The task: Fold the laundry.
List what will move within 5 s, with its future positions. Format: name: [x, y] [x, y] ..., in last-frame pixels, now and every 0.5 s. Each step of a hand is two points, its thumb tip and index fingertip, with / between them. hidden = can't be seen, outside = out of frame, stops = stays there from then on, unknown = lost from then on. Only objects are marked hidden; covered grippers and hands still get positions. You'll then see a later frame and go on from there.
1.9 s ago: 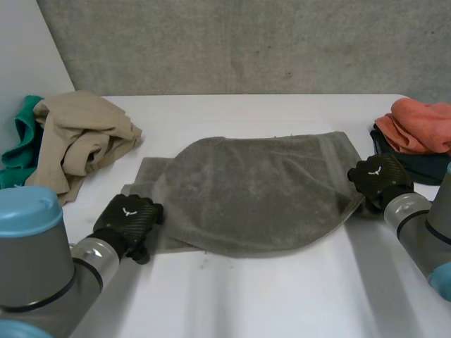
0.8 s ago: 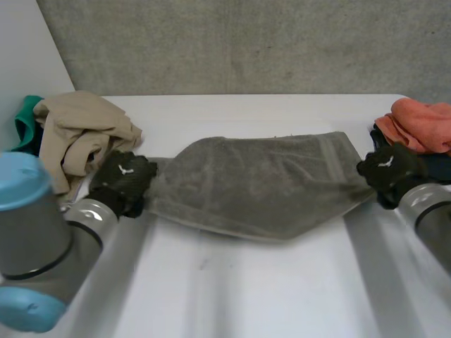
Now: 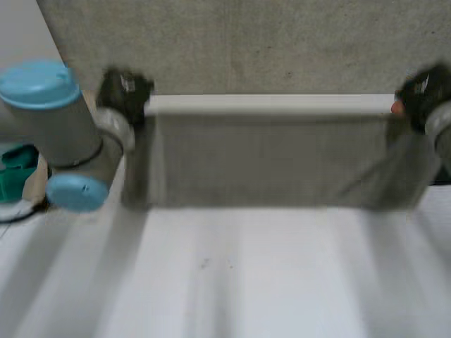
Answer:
grey towel: [278, 161] [271, 82] [255, 180] [252, 200] [256, 189] [256, 192] [257, 192] [260, 193] [279, 199] [271, 204] [240, 207]
left robot hand: [140, 123]/[148, 106] [123, 96]/[129, 74] [117, 221]/[127, 200] [130, 202]/[139, 183] [142, 175]/[150, 136] [142, 192]/[153, 129] [143, 188]/[154, 123] [149, 190]/[159, 123] [147, 182]/[156, 111] [150, 174]/[159, 100] [161, 170]/[170, 94]
right robot hand: [416, 127]/[401, 106] [390, 88]/[379, 63] [408, 199]/[386, 177] [382, 188]/[365, 169] [373, 188]/[358, 158] [388, 225]/[366, 183] outside [414, 209]/[400, 190] [400, 174]/[385, 152] [361, 182]/[345, 152] [314, 232]/[293, 193]

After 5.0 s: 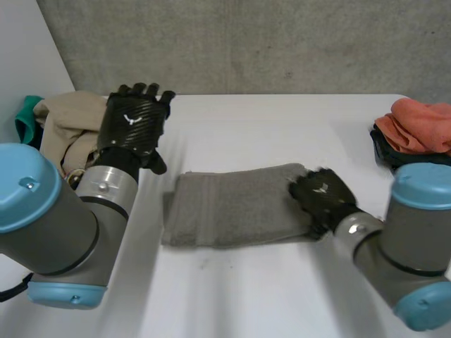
grey towel: [240, 207] [227, 209] [218, 212] [218, 215] [213, 212] [209, 200] [275, 148] [400, 103] [426, 108] [426, 118] [426, 118]
left robot hand: [161, 170]/[170, 94] [166, 171]/[175, 94] [177, 183]/[183, 111] [202, 234]/[211, 173] [220, 169]/[260, 93] [225, 181]/[271, 109] [229, 173]/[277, 96] [238, 165]/[287, 82] [251, 167]/[305, 80] [254, 157]/[307, 63] [119, 153]/[138, 117]
right robot hand: [314, 232]/[293, 193] [282, 180]/[263, 144] [248, 201]/[231, 138] [247, 241]/[229, 187] [244, 248]/[215, 193] [235, 226]/[213, 191] [298, 147]/[281, 121] outside outside outside [330, 236]/[292, 178]

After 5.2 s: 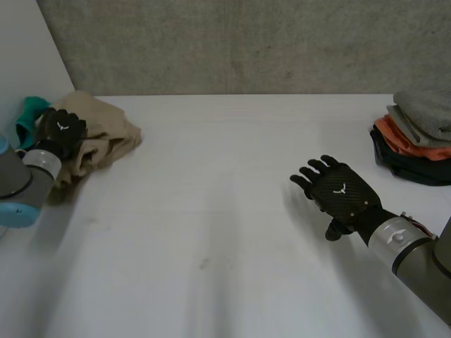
khaki shorts: [85, 141] [153, 127] [262, 220] [271, 227] [250, 211] [212, 191] [200, 211] [200, 210] [191, 202] [196, 202] [220, 181]
left robot hand: [75, 151]/[84, 134] [129, 91]/[140, 60] [201, 178]/[219, 115] [219, 205]/[257, 139] [215, 184]/[231, 156] [168, 183]/[177, 147] [147, 218]/[161, 162] [145, 231]/[163, 190] [146, 204]/[158, 180] [150, 198]/[161, 176] [145, 156]/[148, 132]
right robot hand: [330, 236]/[292, 178] [349, 216]/[319, 154] [366, 197]/[347, 129] [381, 283]/[337, 210] [329, 238]/[308, 204] [308, 204]/[290, 161] [270, 262]/[252, 207] [281, 257]/[250, 205] [238, 272]/[202, 209] [218, 256]/[183, 202] [262, 195]/[238, 164]

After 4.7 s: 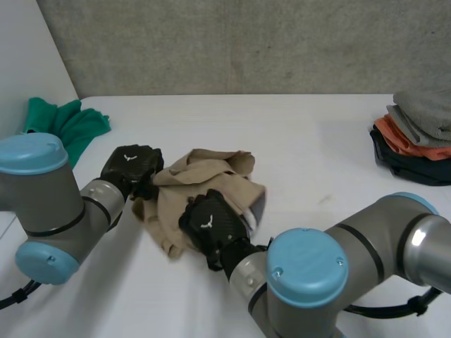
khaki shorts: [199, 201] [240, 163] [262, 167] [264, 207] [270, 199] [265, 151] [259, 118] [254, 166] [252, 180] [251, 171] [248, 163]
left robot hand: [151, 195]/[159, 174] [140, 120]/[138, 94] [141, 115]/[136, 76] [185, 199]/[189, 148] [224, 197]/[232, 159] [206, 141]/[214, 116] outside [151, 144]/[150, 72] [155, 162]/[159, 103] [163, 192]/[173, 155] [165, 198]/[178, 168]
right robot hand: [211, 262]/[185, 227] [308, 133]/[288, 106] [347, 101]/[330, 78] [324, 167]/[307, 142] [336, 152]/[320, 127] [340, 134]/[325, 109] outside [340, 181]/[316, 123] [341, 185]/[317, 136] [341, 192]/[318, 160] [337, 187]/[316, 161]

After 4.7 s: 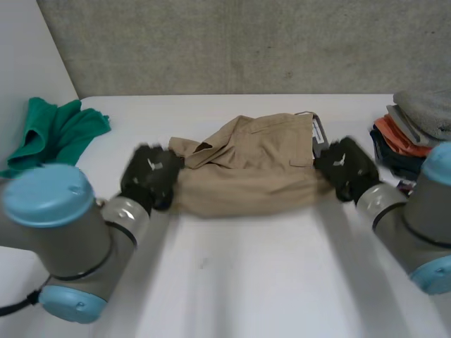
khaki shorts: [250, 168] [247, 160] [244, 153] [241, 145] [242, 199] [244, 238] [249, 213] [254, 188] [255, 191] [255, 194] [257, 196]
left robot hand: [166, 204]/[178, 176] [164, 193]/[177, 163] [163, 182]/[176, 150] [162, 171]/[175, 137] [155, 215]/[179, 165] [152, 243]/[183, 183] [169, 202]/[190, 158] [186, 162]/[198, 134] [187, 164]/[200, 114] [182, 167]/[194, 101] [179, 166]/[189, 96]
right robot hand: [341, 195]/[319, 169] [334, 181]/[315, 155] [327, 167]/[311, 142] [320, 154]/[307, 128] [343, 222]/[323, 194] [359, 266]/[333, 237] [345, 218]/[326, 189] [332, 170]/[318, 142] [344, 202]/[331, 169] [377, 222]/[362, 181] [371, 213]/[352, 172]

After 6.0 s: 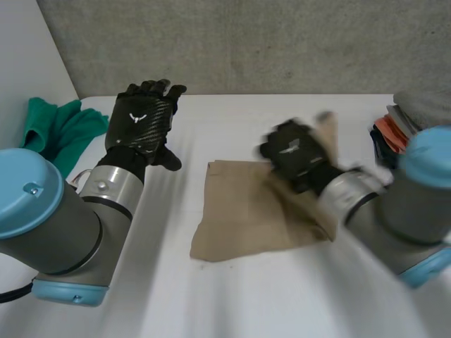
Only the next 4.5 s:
khaki shorts: [264, 201] [246, 202] [246, 202] [248, 206] [248, 206] [282, 159] [315, 111] [349, 63] [428, 107] [430, 108]
left robot hand: [177, 166]/[183, 89] [183, 141]/[190, 61] [217, 214]/[234, 157] [206, 213]/[228, 155] [254, 177]/[307, 96] [254, 165]/[308, 79] [253, 152]/[309, 62] [253, 140]/[310, 44] [262, 153]/[321, 61] [273, 156]/[337, 60]
right robot hand: [290, 183]/[264, 154] [268, 169]/[252, 91] [283, 213]/[259, 158] [299, 214]/[271, 159] [278, 261]/[248, 196] [314, 195]/[290, 142] [350, 130]/[333, 89] [386, 65]/[375, 35] outside outside

